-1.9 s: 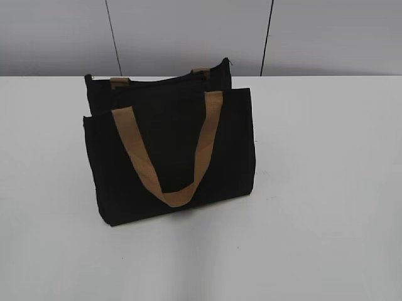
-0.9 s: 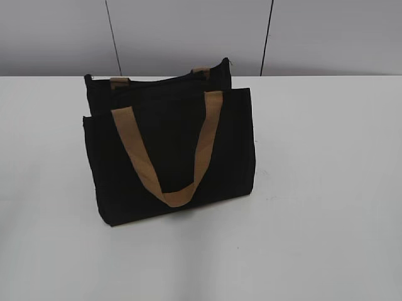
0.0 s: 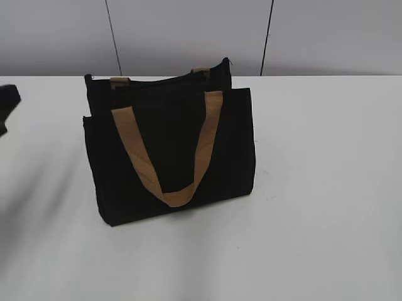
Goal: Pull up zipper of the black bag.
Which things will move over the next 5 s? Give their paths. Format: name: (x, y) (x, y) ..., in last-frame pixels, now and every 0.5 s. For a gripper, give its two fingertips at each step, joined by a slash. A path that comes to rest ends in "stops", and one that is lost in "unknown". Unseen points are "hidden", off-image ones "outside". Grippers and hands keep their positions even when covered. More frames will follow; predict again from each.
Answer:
metal zipper pull with ring: hidden hidden hidden hidden hidden (73, 95) (94, 95) (97, 94) stops
robot's left gripper: outside/(14, 92) (57, 150)/(81, 157) (78, 177)/(98, 185) (100, 155)/(118, 162) (107, 159)/(108, 159) (61, 85)/(63, 86) (44, 66)/(46, 66) (51, 57)/(53, 58) (55, 51)/(57, 51) (57, 54)/(59, 55) (57, 54)/(59, 55)
robot's right gripper: outside outside outside outside outside outside outside outside (347, 178)/(360, 158) (195, 114)/(204, 97) (119, 100)/(128, 84)

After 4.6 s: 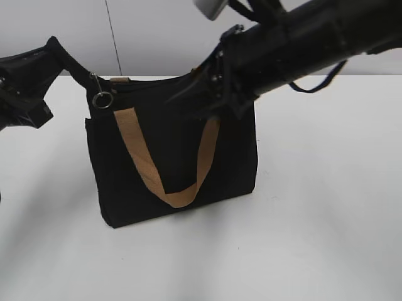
metal zipper pull with ring: (100, 93) (100, 93) (100, 93) (100, 92) (98, 92) (96, 90) (94, 94) (96, 95) (135, 83) (196, 80) (207, 81)
robot's left gripper: (57, 54)/(59, 55) (58, 54)/(59, 55) (58, 55)/(60, 55) (58, 55)/(60, 55) (58, 55)/(60, 55) (60, 73)/(62, 73) (52, 124)/(54, 124) (51, 137)/(53, 137) (51, 140)/(53, 140) stops
robot's right gripper: (166, 110)/(174, 93) (114, 105)/(124, 89) (102, 103)/(113, 87) (101, 102)/(109, 91) (103, 105)/(105, 102) (104, 101)/(104, 101) (109, 96)/(109, 96) (112, 91)/(112, 91) (155, 77)/(155, 77) (212, 85)/(212, 85) (240, 85)/(240, 85)

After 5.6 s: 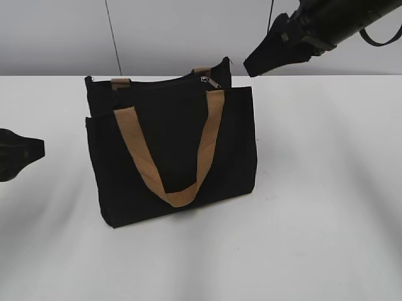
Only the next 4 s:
robot's left gripper: (18, 148)/(43, 148) outside outside outside stops
robot's right gripper: (246, 72)/(258, 67) (271, 128)/(282, 118) (386, 180)/outside outside stops

